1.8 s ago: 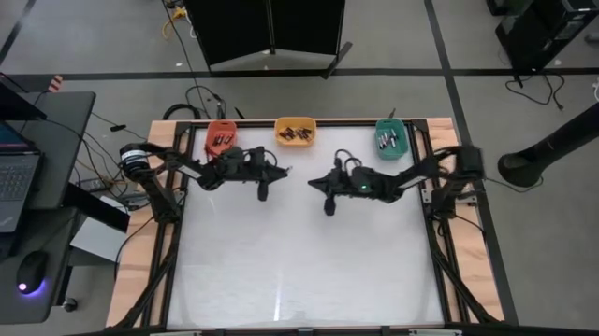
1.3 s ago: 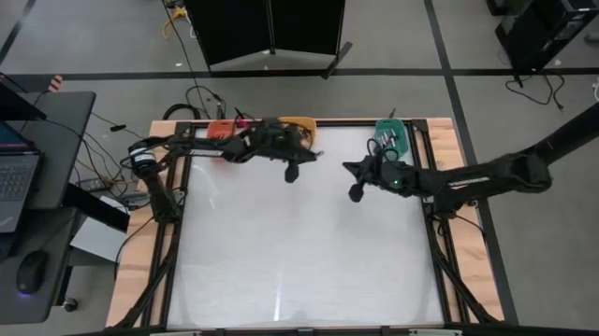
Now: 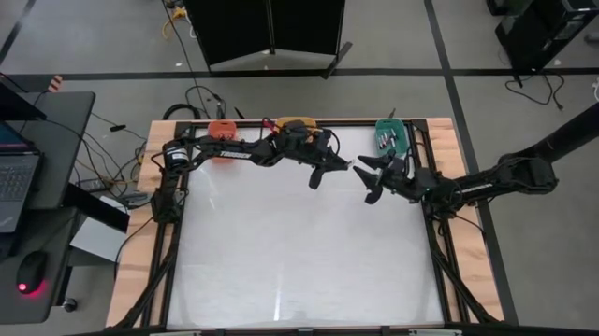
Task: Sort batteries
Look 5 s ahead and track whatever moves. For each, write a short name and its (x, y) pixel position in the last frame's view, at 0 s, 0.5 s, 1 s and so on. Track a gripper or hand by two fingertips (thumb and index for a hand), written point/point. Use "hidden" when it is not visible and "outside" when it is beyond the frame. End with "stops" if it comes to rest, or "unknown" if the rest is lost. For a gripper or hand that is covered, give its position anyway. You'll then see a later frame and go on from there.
silver battery: (350, 163) (355, 164) (358, 165) (358, 165) (357, 165) (354, 162) (348, 161) (344, 154) (361, 133) hidden hidden
robot's left gripper: (347, 163)/(347, 166) (354, 163)/(354, 165) (357, 166)/(356, 169) (357, 165)/(357, 168) (357, 162)/(356, 168) (341, 158)/(341, 161) (309, 165)/(309, 166) (283, 175)/(283, 175) (268, 178)/(268, 178) (262, 182)/(262, 183) (256, 182)/(256, 182)
robot's right gripper: (353, 166)/(358, 157) (355, 167)/(358, 158) (355, 167)/(358, 159) (356, 164)/(358, 161) (357, 164)/(358, 160) (356, 164)/(358, 160) (354, 162)/(356, 159) (341, 157)/(343, 154) (367, 127)/(370, 125) (379, 128)/(382, 127) (384, 136)/(386, 135)

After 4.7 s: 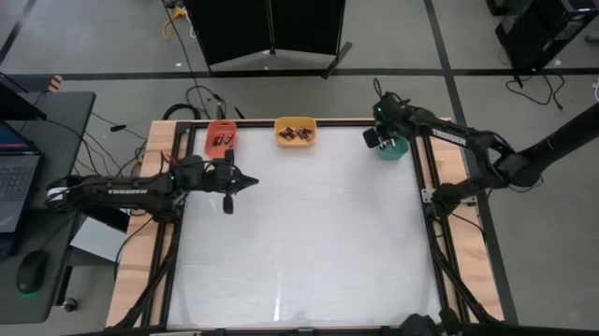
robot's left gripper: (259, 181)/(259, 182) (256, 182)/(256, 182) (256, 182)/(256, 182) (256, 182)/(256, 182) (256, 182)/(256, 182) (256, 181)/(256, 181) (255, 176)/(255, 176) (256, 174)/(256, 174) (253, 172)/(253, 172) (244, 174)/(244, 174) (232, 172)/(232, 172)
robot's right gripper: (381, 133)/(384, 131) (385, 138)/(388, 137) (384, 139)/(389, 137) (385, 136)/(390, 134) (381, 132)/(381, 132) (359, 131)/(359, 131) (341, 147)/(342, 147) (348, 159)/(348, 159) (355, 162)/(355, 162) stops

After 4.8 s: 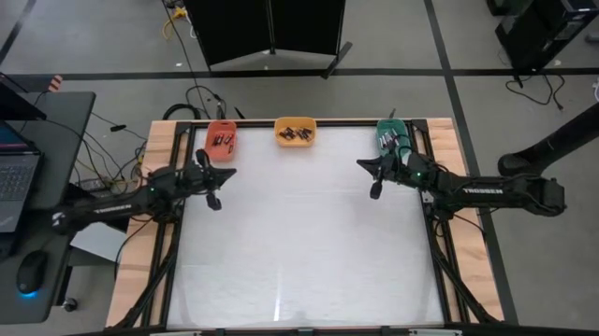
human hand: outside outside outside outside outside outside outside outside (44, 283)/(18, 266) (44, 277)/(27, 258) (42, 276)/(29, 257)
robot's right gripper: (357, 161)/(357, 161) (360, 161)/(360, 161) (360, 162)/(361, 162) (366, 172)/(366, 172) (376, 165)/(376, 165) stops

